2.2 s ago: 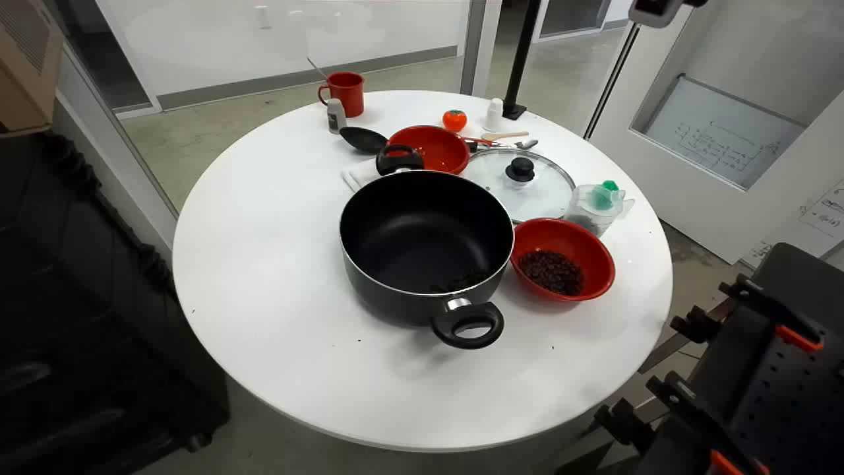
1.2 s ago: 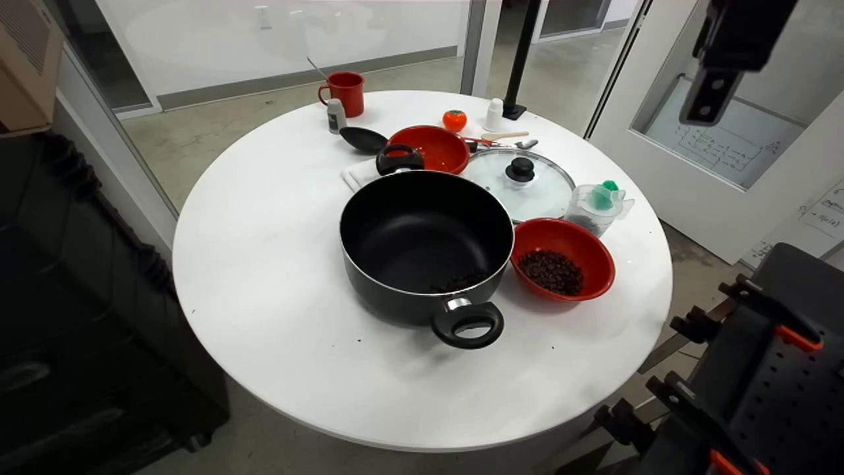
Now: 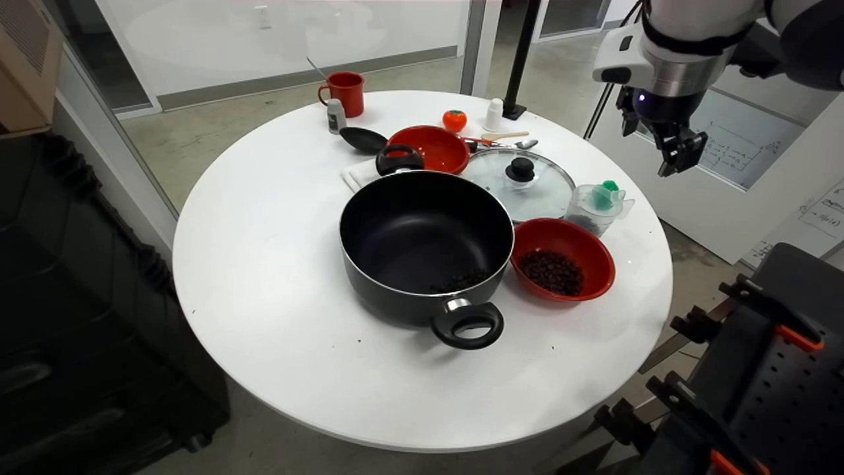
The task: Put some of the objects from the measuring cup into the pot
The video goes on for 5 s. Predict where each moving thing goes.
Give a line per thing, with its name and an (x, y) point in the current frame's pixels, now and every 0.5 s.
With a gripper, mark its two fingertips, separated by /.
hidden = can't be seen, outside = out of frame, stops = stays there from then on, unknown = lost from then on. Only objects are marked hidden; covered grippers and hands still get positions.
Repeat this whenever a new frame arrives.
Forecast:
clear measuring cup: (595, 211) (595, 211) (595, 211) (595, 211) (595, 211) (595, 211) (595, 211) (594, 212) (594, 210) (594, 207) (591, 192)
red bowl with beans: (562, 261) (562, 261) (562, 261) (562, 261) (562, 261) (562, 261) (562, 261) (562, 261) (562, 270) (562, 282) (562, 289)
dark beans: (583, 227) (583, 227) (583, 227) (583, 227) (583, 227) (583, 227) (583, 227) (583, 227) (583, 226) (583, 224) (578, 209)
gripper: (627, 134)/(661, 171) (607, 176)/(641, 208) (601, 202)/(627, 224) (595, 194)/(631, 223) (602, 203)/(623, 220) (605, 202)/(627, 220) (606, 194)/(634, 216) (615, 202)/(624, 209) (613, 208)/(624, 216) (620, 198)/(631, 206) (628, 187)/(638, 196)

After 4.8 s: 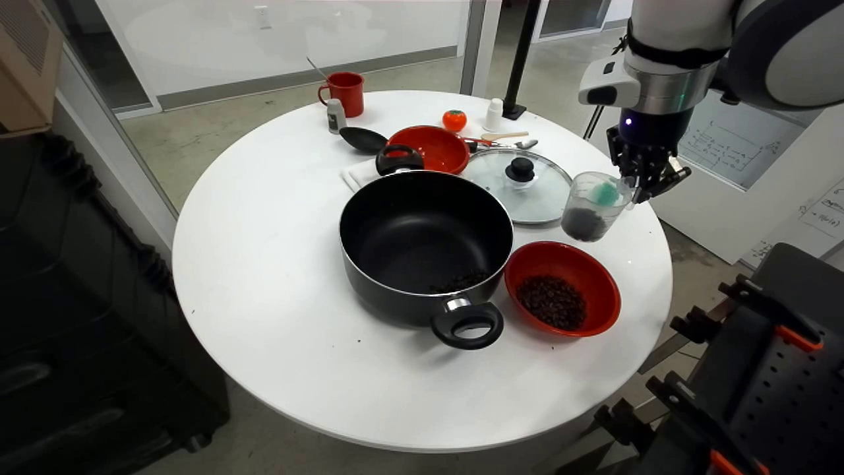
clear measuring cup: (595, 206) (585, 171) (559, 108) (539, 101) (525, 97) (510, 93) (496, 90) (498, 86) (490, 75) (469, 61) (453, 51)
dark beans: (583, 223) (572, 188) (549, 133) (530, 127) (516, 123) (503, 120) (490, 116) (495, 109) (491, 96) (473, 79) hidden
gripper: (626, 191)/(637, 201) (622, 160)/(631, 170) (602, 90)/(613, 100) (582, 76)/(594, 85) (582, 77)/(594, 86) (575, 76)/(587, 86) (544, 68)/(554, 79) (549, 57)/(558, 69) (534, 32)/(546, 44) (506, 4)/(519, 18) outside/(505, 1)

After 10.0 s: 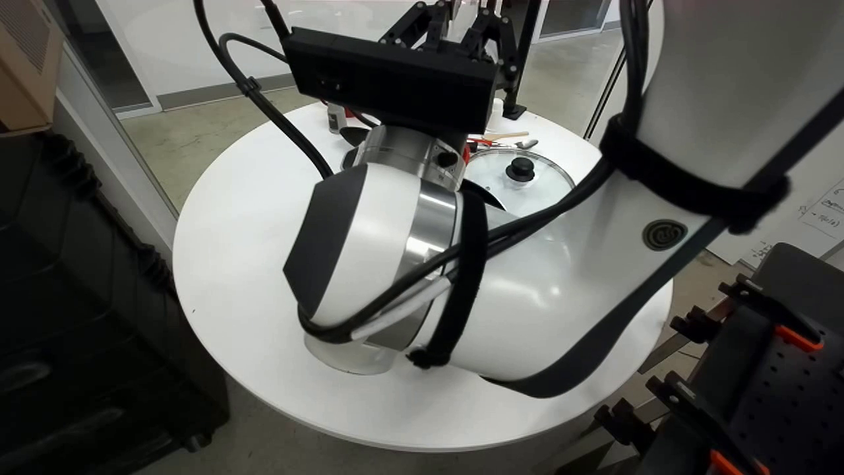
clear measuring cup: hidden hidden (444, 89) (443, 103) hidden (520, 32) (554, 21) (604, 7) (585, 36) (579, 63) (582, 91)
gripper: outside outside (440, 18)/(465, 22) (450, 38)/(474, 43) outside outside outside outside (633, 32)/(633, 37) (622, 64)/(621, 68) (628, 88)/(627, 93)

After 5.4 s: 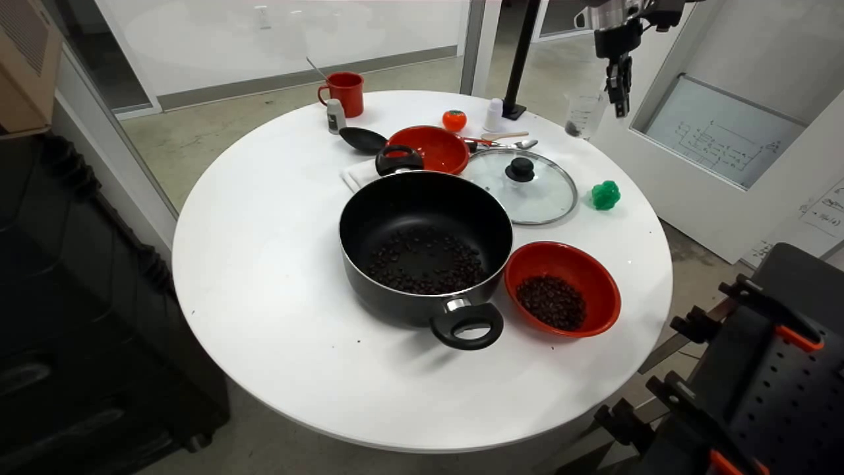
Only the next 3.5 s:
clear measuring cup: (585, 113) (584, 137) stops
gripper: (627, 112)/(625, 117) (625, 137)/(623, 142) (624, 133)/(621, 141) (621, 120)/(614, 138) (628, 64)/(617, 83) (628, 5)/(608, 25) outside/(571, 15) outside/(556, 14)

